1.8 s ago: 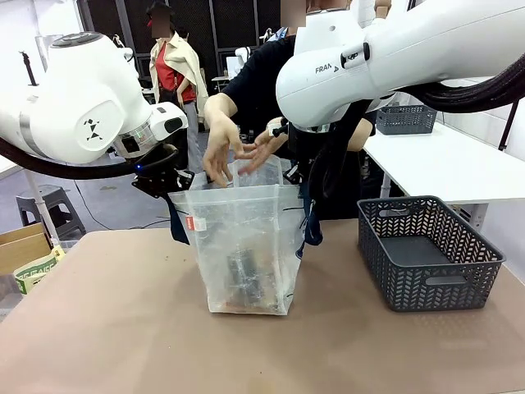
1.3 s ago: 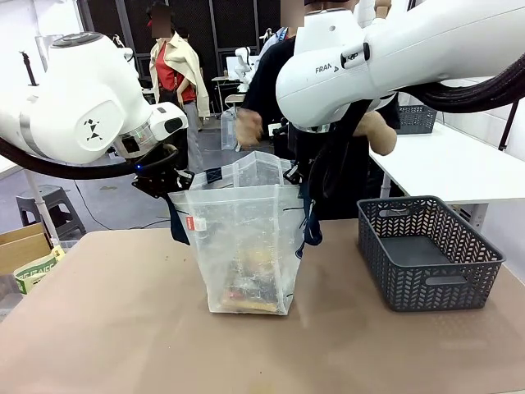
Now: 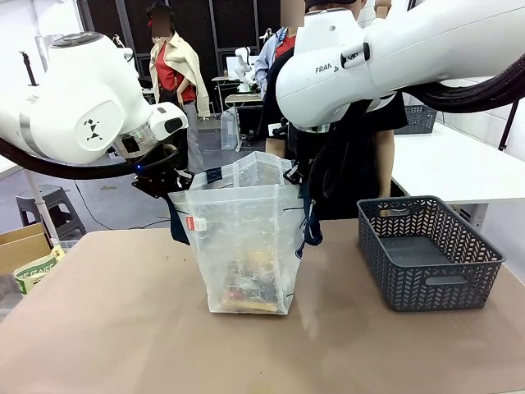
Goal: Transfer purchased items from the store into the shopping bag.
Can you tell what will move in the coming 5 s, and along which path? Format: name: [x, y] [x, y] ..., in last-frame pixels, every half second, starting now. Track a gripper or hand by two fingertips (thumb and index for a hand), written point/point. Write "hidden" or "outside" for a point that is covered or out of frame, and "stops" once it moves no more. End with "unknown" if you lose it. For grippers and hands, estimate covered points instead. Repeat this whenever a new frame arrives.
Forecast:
dark gray plastic basket: [427, 254] [427, 254] [427, 254] [425, 220] [423, 187] [422, 154] [436, 153] [451, 153] [465, 153] stops
hand on the left: outside outside outside outside outside [392, 148]/[402, 157] [414, 147]/[424, 155] [436, 146]/[445, 154] [458, 145]/[467, 153] [356, 207]/[353, 217] [319, 214]/[323, 220]
hand on the right: [381, 215]/[386, 224] [382, 209]/[379, 222] [399, 182]/[400, 210] [392, 166]/[395, 186] [385, 150]/[390, 162] [377, 134]/[386, 138] [393, 134]/[401, 139] [408, 134]/[416, 140] [423, 134]/[431, 140] outside outside
robot's left gripper: [181, 208]/[180, 208] [181, 208]/[180, 208] [181, 208]/[180, 208] [181, 208]/[180, 208] [181, 208]/[180, 208] [181, 208]/[180, 208] [181, 208]/[180, 208] [187, 207]/[186, 207] [194, 206]/[193, 206] [197, 206]/[196, 206] [220, 210]/[219, 210]
robot's right gripper: [309, 204]/[308, 205] [309, 204]/[308, 205] [309, 204]/[308, 205] [309, 204]/[308, 205] [309, 204]/[308, 205] [309, 204]/[308, 205] [309, 204]/[308, 205] [306, 206]/[306, 206] [296, 206]/[295, 206] [293, 205]/[292, 205] [279, 201]/[279, 201]

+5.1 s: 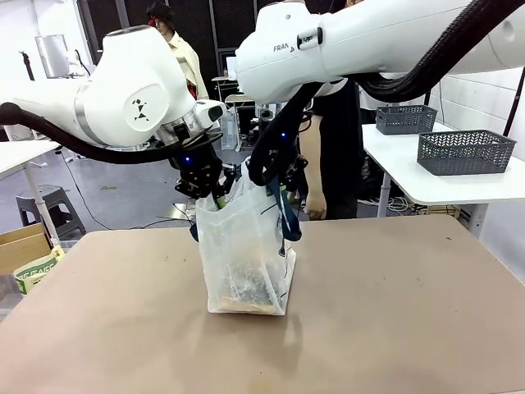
dark gray plastic basket: [406, 120] [406, 120] [406, 120] [406, 120] [406, 121] [410, 126] [420, 134] [425, 135] [430, 135] stops
hand on the left: [312, 216]/[317, 221] [319, 219]/[326, 226] [329, 219]/[337, 224] [331, 218]/[340, 223] [326, 218]/[336, 223] [321, 218]/[331, 222] [321, 217]/[330, 222] [321, 218]/[330, 223] [321, 219]/[331, 225] [322, 221]/[330, 228] [328, 222]/[336, 229]
hand on the right: outside outside outside outside [390, 116]/[394, 111] [396, 126]/[399, 118] [400, 134]/[404, 125] outside outside outside outside
robot's left gripper: [223, 209]/[222, 210] [228, 206]/[227, 206] [229, 208]/[228, 208] [235, 204]/[235, 205] [238, 200]/[237, 200] [241, 197]/[240, 197] [239, 202]/[238, 202] [239, 207]/[238, 208] [234, 202]/[233, 202] [240, 200]/[239, 200] [240, 201]/[239, 201]
robot's right gripper: [275, 201]/[274, 201] [262, 198]/[262, 198] [264, 196]/[264, 196] [262, 195]/[261, 195] [256, 194]/[256, 194] [255, 193]/[255, 193] [256, 194]/[255, 194] [255, 195]/[255, 195] [257, 197]/[257, 197] stops

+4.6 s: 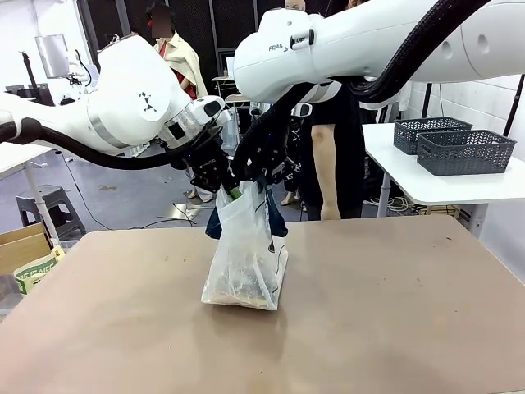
hand on the left: [322, 222]/[330, 228] [330, 222]/[338, 229] [339, 223]/[346, 230] outside outside outside [312, 209]/[313, 218] stops
robot's left gripper: [240, 200]/[239, 200] [240, 200]/[239, 201] [253, 191]/[240, 197] [254, 179]/[230, 197] [258, 178]/[231, 200] [256, 196]/[227, 208] [250, 204]/[233, 208] [245, 205]/[242, 206] stops
robot's right gripper: [260, 199]/[260, 199] [259, 199]/[258, 199] [255, 199]/[255, 199] [253, 198]/[253, 198] [252, 198]/[251, 198] [251, 199]/[250, 199] [249, 199]/[249, 199] [247, 201]/[247, 201] [246, 200]/[245, 200] [261, 192]/[246, 189] [284, 174]/[253, 165]

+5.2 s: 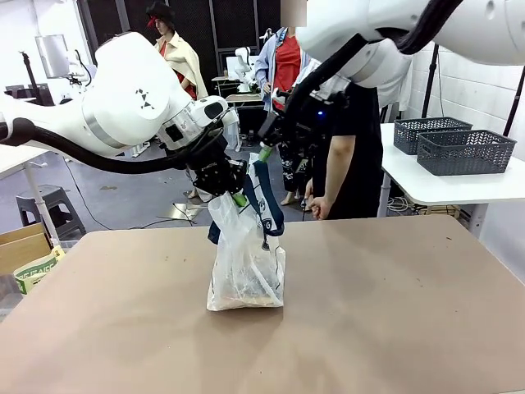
translucent shopping bag with blue handles: [247, 240] [247, 240] [247, 240] [243, 238] [236, 233] [222, 222] [203, 208] [183, 195] [168, 193] [164, 198] [144, 197]
dark snack package: [247, 284] [247, 284] [247, 284] [242, 281] [234, 275] [220, 263] [202, 245] [182, 232] [168, 230] [165, 235] [147, 234]
robot's left gripper: [244, 205]/[243, 205] [244, 205]/[243, 205] [244, 205]/[243, 205] [243, 205]/[242, 205] [230, 200]/[229, 200] [219, 185]/[218, 185] [194, 163]/[193, 163] [171, 151]/[170, 151] [155, 147]/[154, 147] [157, 155]/[156, 155] [126, 151]/[125, 151]
robot's right gripper: [294, 172]/[264, 162] [315, 156]/[301, 157] [310, 154]/[301, 158] stops

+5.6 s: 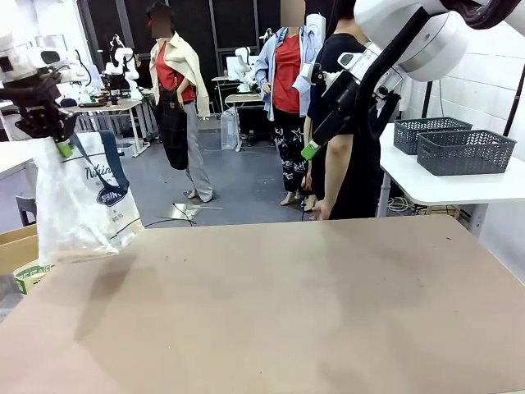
translucent shopping bag with blue handles: [85, 199] [73, 215] [60, 231] [57, 234] stops
dark snack package: [87, 237] [77, 254] [67, 271] [65, 274] stops
hand on the right: [302, 186]/[308, 190] [306, 183]/[311, 186] [309, 180]/[314, 181] [311, 179]/[315, 180] [310, 178]/[314, 180] [307, 179]/[312, 182] [305, 184]/[310, 188] [305, 187]/[310, 191] [306, 192]/[311, 196] [306, 195]/[311, 199] [301, 194]/[307, 198]
robot's left gripper: [67, 158]/[66, 158] [52, 172]/[52, 172] [35, 197]/[35, 197] [33, 201]/[33, 201] [34, 201]/[32, 201] [42, 196]/[25, 196] [45, 177]/[13, 177] [46, 170]/[13, 172] [46, 169]/[14, 170] [46, 169]/[14, 171] [67, 164]/[54, 167]

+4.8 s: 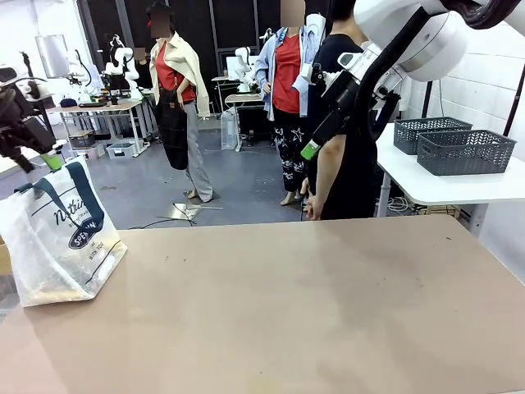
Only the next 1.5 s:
hand on the left: [307, 209]/[309, 218] [304, 208]/[308, 217] [303, 204]/[307, 213] [301, 199]/[305, 210]
robot's left gripper: [57, 169]/[33, 172] [82, 150]/[82, 148] [94, 136]/[100, 132] [94, 137]/[101, 132]

